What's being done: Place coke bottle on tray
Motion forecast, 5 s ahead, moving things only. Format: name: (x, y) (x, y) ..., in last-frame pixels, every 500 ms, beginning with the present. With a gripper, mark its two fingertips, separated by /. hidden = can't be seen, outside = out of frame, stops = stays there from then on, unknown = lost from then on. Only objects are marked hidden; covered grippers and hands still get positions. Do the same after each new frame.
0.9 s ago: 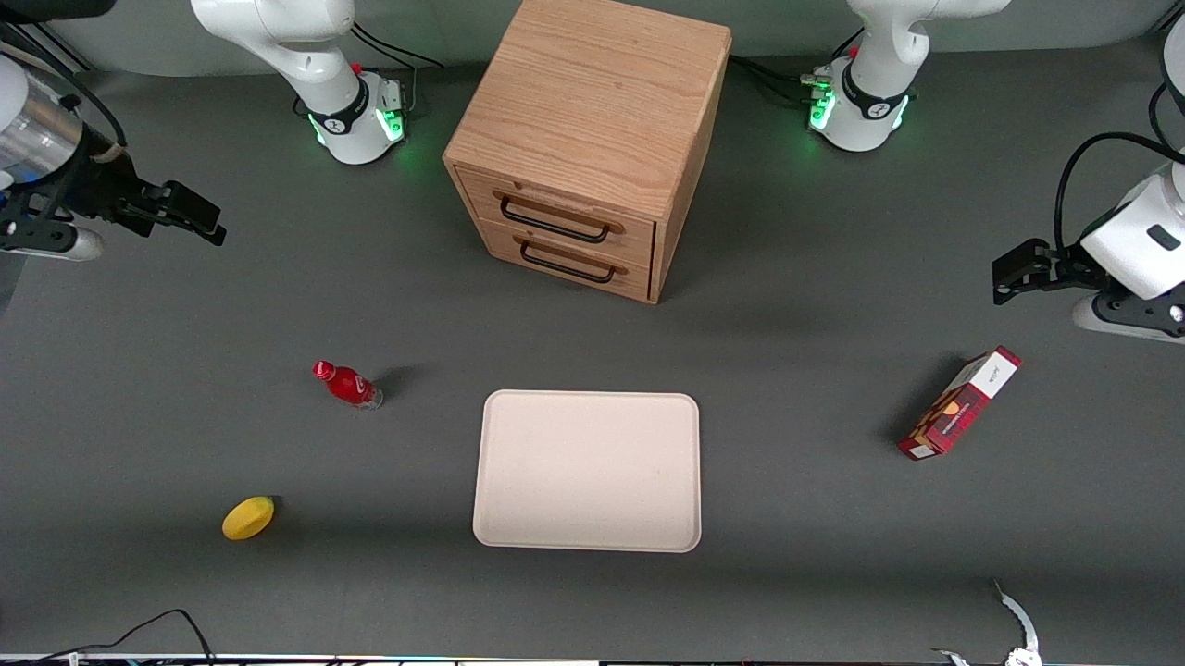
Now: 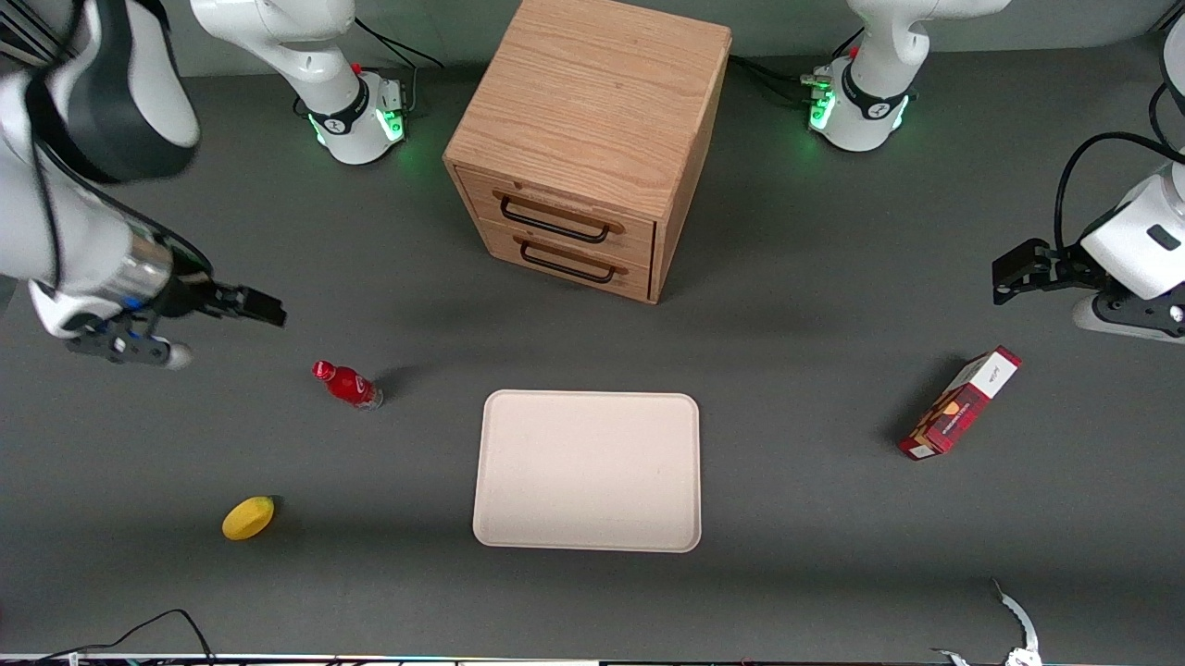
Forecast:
red coke bottle: (348, 385) (348, 385) (348, 385) (348, 386) (329, 377) (281, 331) (372, 378) (435, 425) (424, 429) (440, 438) (486, 479)
gripper: (223, 309)/(280, 317) (283, 366)/(332, 375) (309, 367)/(351, 375) (323, 372)/(339, 374) (299, 362)/(316, 365) (227, 305)/(249, 308) (340, 358)/(360, 366) (420, 417)/(438, 428) (394, 406)/(413, 416) (415, 418)/(433, 429) (473, 462)/(488, 474)

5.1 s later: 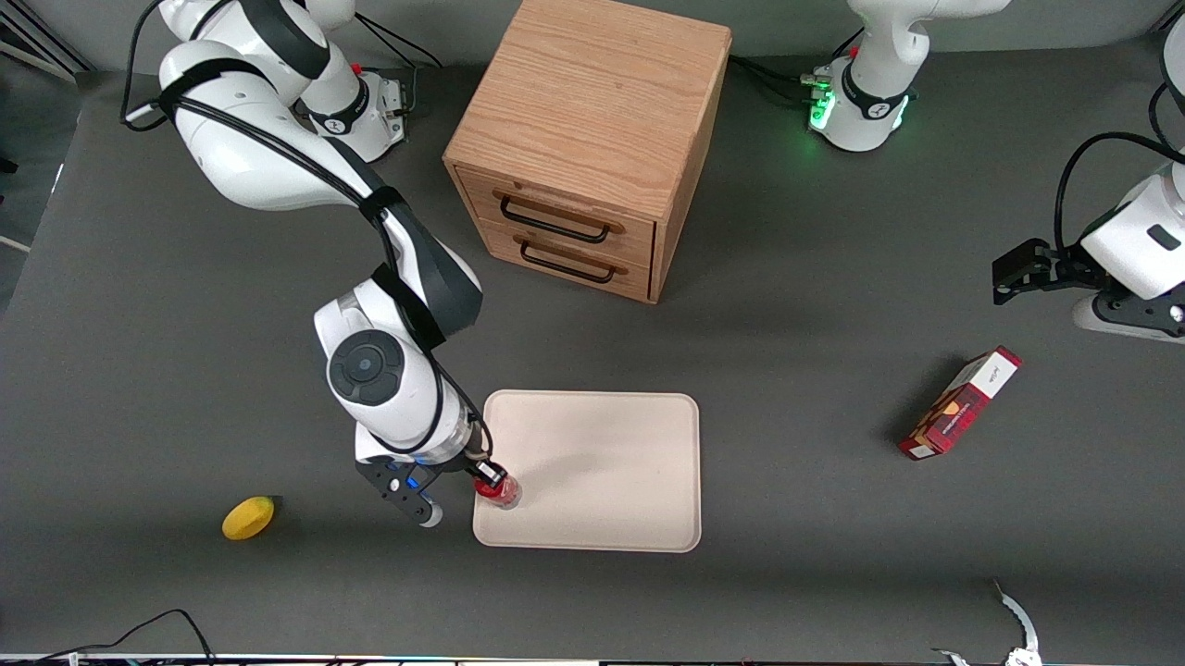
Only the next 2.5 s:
gripper: (478, 465)/(493, 477) (466, 473)/(489, 490) (425, 418)/(480, 449) (198, 240)/(280, 256) (84, 227)/(156, 238) unknown

